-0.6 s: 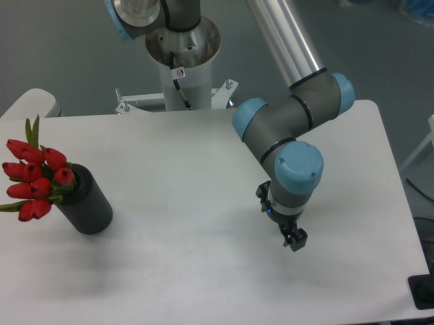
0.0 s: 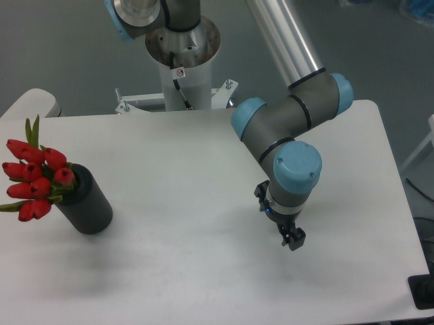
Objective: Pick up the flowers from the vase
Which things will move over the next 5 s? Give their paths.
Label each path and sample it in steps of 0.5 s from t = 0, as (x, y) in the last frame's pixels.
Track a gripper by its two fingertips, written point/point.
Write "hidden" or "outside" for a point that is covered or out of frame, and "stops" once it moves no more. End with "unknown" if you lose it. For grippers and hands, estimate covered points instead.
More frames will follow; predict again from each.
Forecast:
red tulip bouquet: (43, 181) (43, 181) (43, 181) (43, 181) (43, 181) (43, 181) (43, 181) (43, 180) (44, 176) (51, 167) (55, 163)
gripper: (286, 241)/(265, 210) (264, 234)/(244, 203) (210, 213)/(191, 181) (145, 197)/(123, 162) (102, 195)/(84, 157) (82, 203)/(67, 164) (60, 205)/(47, 165) (49, 187)/(47, 182) (50, 182)/(49, 179) (51, 174)/(49, 171) (50, 171)/(48, 166)

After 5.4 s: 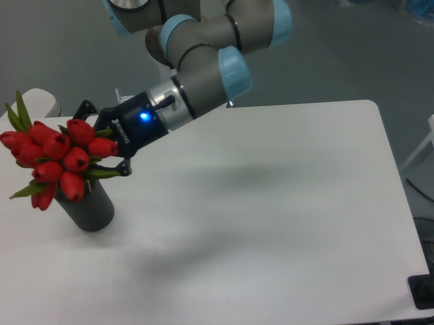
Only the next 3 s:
red tulip bouquet: (64, 161) (90, 157) (146, 192) (187, 221) (225, 244) (251, 244) (257, 246)
gripper: (58, 169)/(55, 164) (76, 167)/(73, 161) (131, 201)/(127, 197) (198, 246)/(195, 244) (230, 240)/(225, 236) (262, 234)/(259, 231) (267, 242)/(264, 238)

